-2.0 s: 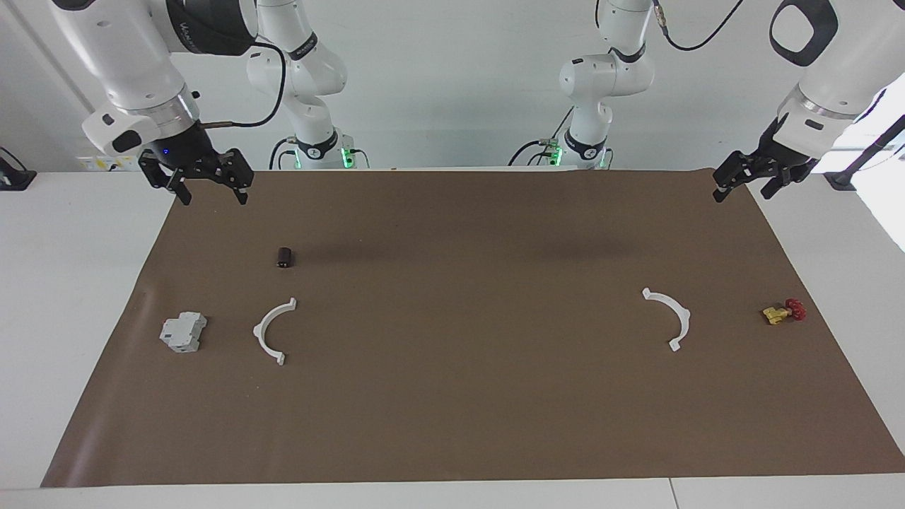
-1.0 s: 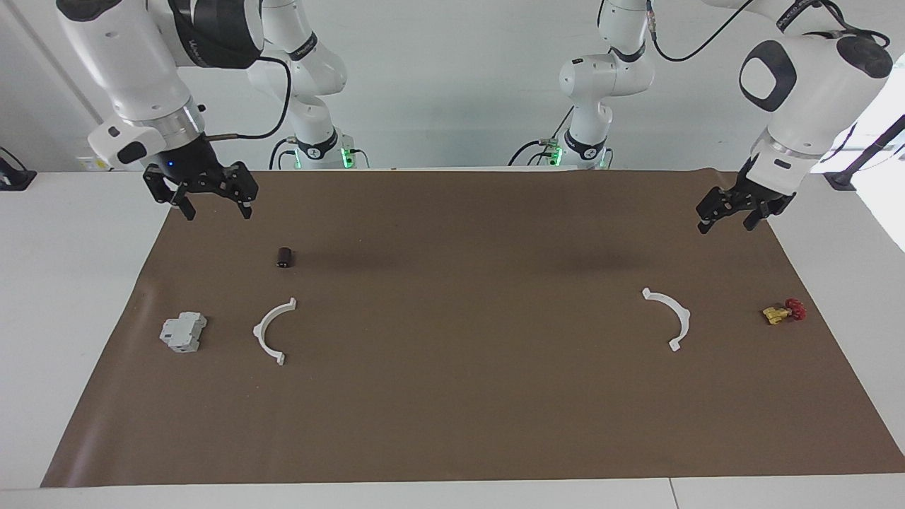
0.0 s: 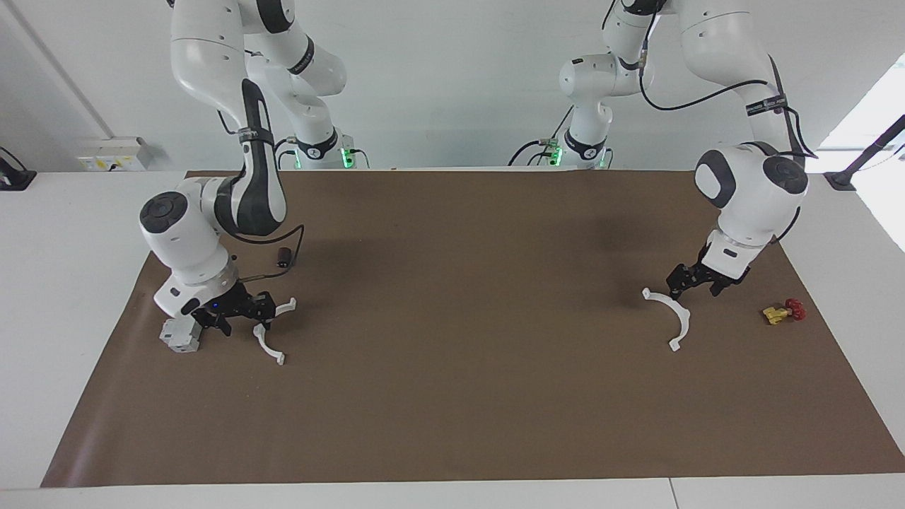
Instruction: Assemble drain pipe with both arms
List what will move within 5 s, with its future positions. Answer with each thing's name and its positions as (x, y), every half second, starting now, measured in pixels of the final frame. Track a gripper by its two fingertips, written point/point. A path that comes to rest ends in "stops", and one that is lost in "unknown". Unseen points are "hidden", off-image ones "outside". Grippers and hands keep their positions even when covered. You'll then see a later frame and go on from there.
white half-ring pipe clamp: (271, 329) (271, 329) (271, 329) (272, 329) (298, 328) (369, 319) (442, 305) (481, 300) (477, 307) stops
white half-ring pipe clamp: (672, 317) (672, 317) (672, 317) (674, 315) (687, 301) (693, 291) (696, 288) (697, 289) (697, 290) (697, 291) (670, 293)
robot's left gripper: (677, 298)/(714, 294) (670, 309)/(705, 305) (676, 317)/(697, 313) (687, 318)/(694, 316) (704, 295)/(712, 294) (708, 288)/(716, 287) (710, 288)/(718, 287) (713, 288)/(721, 287) (713, 289)/(721, 287) (713, 290)/(722, 288) (684, 294)/(693, 293)
robot's right gripper: (229, 332)/(266, 327) (246, 342)/(269, 339) (247, 341)/(270, 338) (253, 339)/(269, 336) (272, 338)/(281, 337) (354, 328)/(364, 327) (433, 312)/(442, 310) (464, 314)/(472, 312) (460, 319)/(468, 316) (456, 320)/(472, 316) (431, 302)/(473, 296)

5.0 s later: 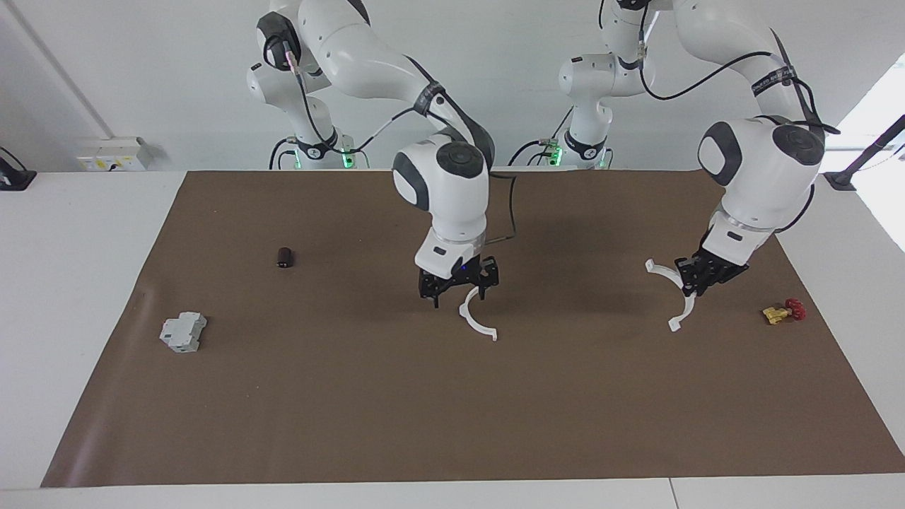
white half-ring pipe clamp: (674, 293) (602, 295) (546, 310) (524, 315) (506, 311) stops
robot's left gripper: (688, 294)/(697, 293) (614, 297)/(623, 296) (551, 313)/(560, 313) (531, 319)/(539, 319) (514, 311)/(522, 311) (513, 310)/(521, 310) (515, 312)/(523, 312) (514, 312)/(523, 312) (513, 312)/(522, 312) (513, 312)/(521, 312) (514, 309)/(547, 308)
robot's right gripper: (436, 305)/(478, 298) (309, 265)/(359, 268) (203, 194)/(257, 196) (211, 198)/(263, 197) (206, 199)/(258, 199) (202, 201)/(254, 202) stops

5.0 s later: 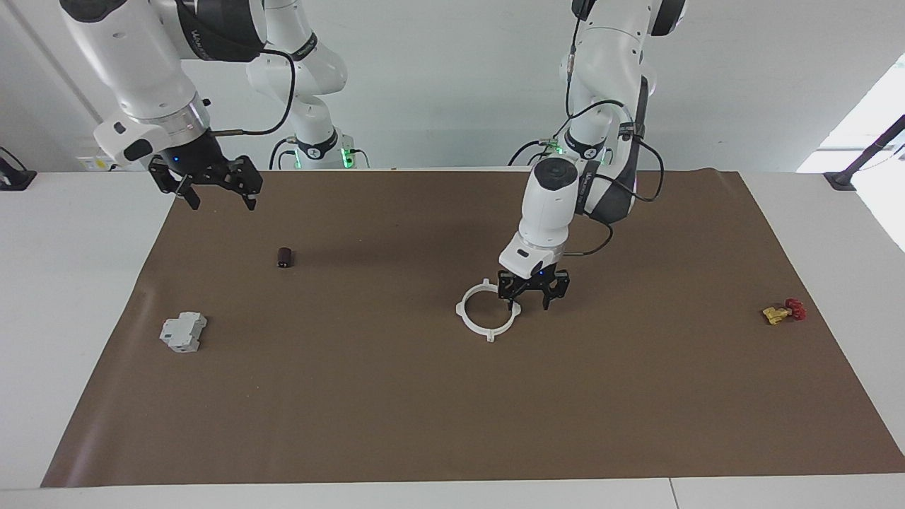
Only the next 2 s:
robot's left gripper: (512, 309)/(543, 308) (584, 299)/(623, 289) (657, 273)/(694, 261) (697, 234)/(735, 226) (715, 203)/(755, 195)
robot's right gripper: (197, 205)/(250, 206) (178, 199)/(231, 201) stops

